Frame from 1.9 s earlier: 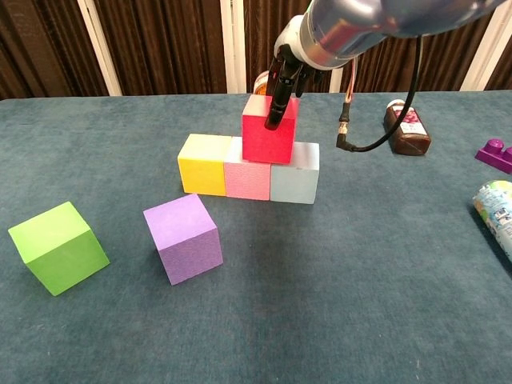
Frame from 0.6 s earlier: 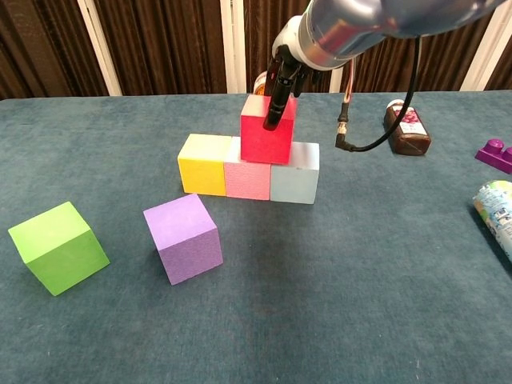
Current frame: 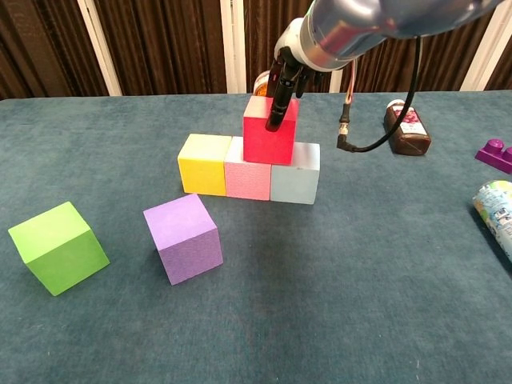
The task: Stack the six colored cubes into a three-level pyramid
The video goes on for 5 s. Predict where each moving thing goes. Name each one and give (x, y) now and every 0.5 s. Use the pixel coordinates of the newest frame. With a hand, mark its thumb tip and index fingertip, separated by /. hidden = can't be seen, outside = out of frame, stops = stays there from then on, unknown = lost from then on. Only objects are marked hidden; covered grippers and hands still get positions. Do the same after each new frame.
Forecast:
right hand: (271, 129)/(270, 98) (273, 130)/(271, 98) (274, 131)/(272, 98) (277, 132)/(274, 97) (268, 131)/(265, 95) (259, 129)/(258, 93) (248, 128)/(252, 90) (243, 127)/(244, 90) (261, 116)/(258, 72) (373, 102)/(366, 37) outside

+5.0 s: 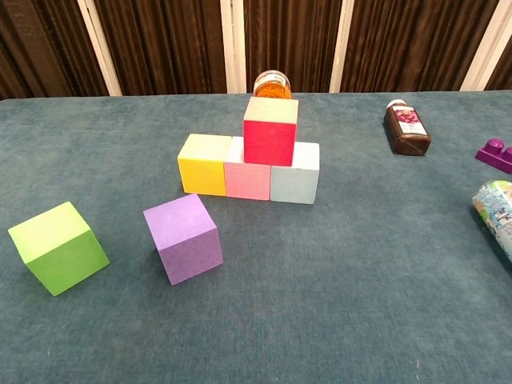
green cube: (59, 248) (59, 248) (59, 248) (59, 248) (59, 248) (62, 248) (63, 248) (64, 203) (86, 126) (158, 93) (197, 99)
left hand: outside (0, 172)/(85, 111) (0, 212)/(88, 153) (0, 238)/(88, 182) (11, 249)/(92, 200) (24, 254)/(95, 211) (29, 255)/(92, 218) (30, 210)/(86, 170) (59, 131)/(99, 90) (145, 96)/(166, 59) (187, 101)/(206, 66)

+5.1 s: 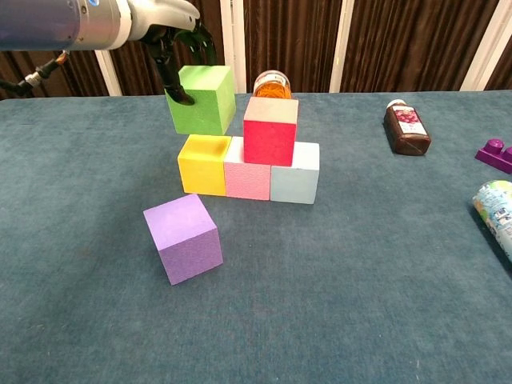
green cube: (202, 100) (205, 110) (210, 115) (206, 125) (205, 126) (201, 127) (201, 127) (201, 129) (202, 129) (202, 129) (203, 122)
left hand: (192, 102)/(211, 67) (197, 112)/(214, 78) (205, 116)/(223, 82) (207, 122)/(228, 89) (208, 123)/(229, 89) (202, 126)/(224, 90) (198, 128)/(223, 83) (186, 129)/(212, 82) (180, 130)/(203, 83) (188, 136)/(207, 95) (193, 130)/(209, 91)

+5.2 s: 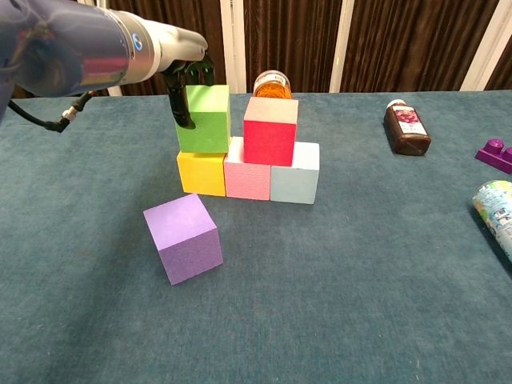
green cube: (203, 118) (214, 114) (214, 118) (217, 122) (218, 126) stops
left hand: (194, 126)/(210, 87) (203, 122)/(223, 81) (202, 125)/(223, 85) (205, 129)/(227, 90) (207, 132)/(228, 94) (210, 133)/(231, 95) (209, 134)/(233, 95) (206, 128)/(234, 84) (202, 117)/(236, 65) (146, 74)/(199, 13) (91, 122)/(173, 61)

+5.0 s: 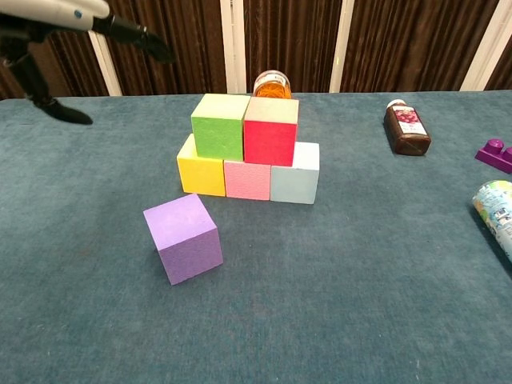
purple cube: (183, 238) (183, 238) (183, 238) (182, 237) (180, 235) (183, 230) (183, 230) (183, 230) (181, 225) (168, 195) (150, 133)
left hand: (91, 122)/(173, 61) (95, 189)/(180, 133) (125, 229)/(207, 172) (141, 241)/(217, 190) (145, 243)/(214, 202) (138, 242)/(211, 197) (148, 241)/(219, 196) (153, 238)/(219, 196) (154, 231)/(208, 199) (139, 200)/(195, 164) (121, 138)/(175, 97)

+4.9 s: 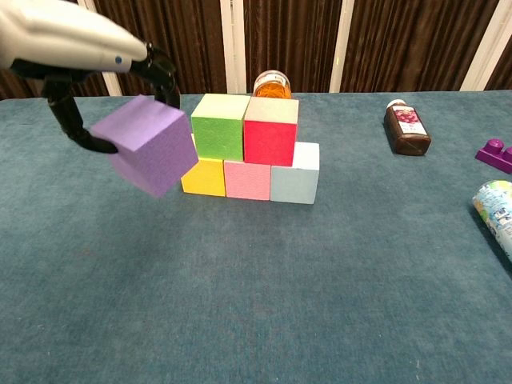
purple cube: (146, 145) (164, 88) (197, 48) (208, 46) (218, 54) (233, 62) (240, 70) (243, 74) (244, 76) (245, 79) (244, 81)
left hand: (116, 150)/(174, 110) (139, 91)/(183, 46) (178, 48)/(212, 4) (194, 48)/(223, 4) (206, 55)/(233, 12) (222, 63)/(247, 22) (231, 72)/(255, 31) (234, 75)/(258, 34) (236, 78)/(261, 37) (238, 77)/(264, 33) (239, 73)/(269, 21)

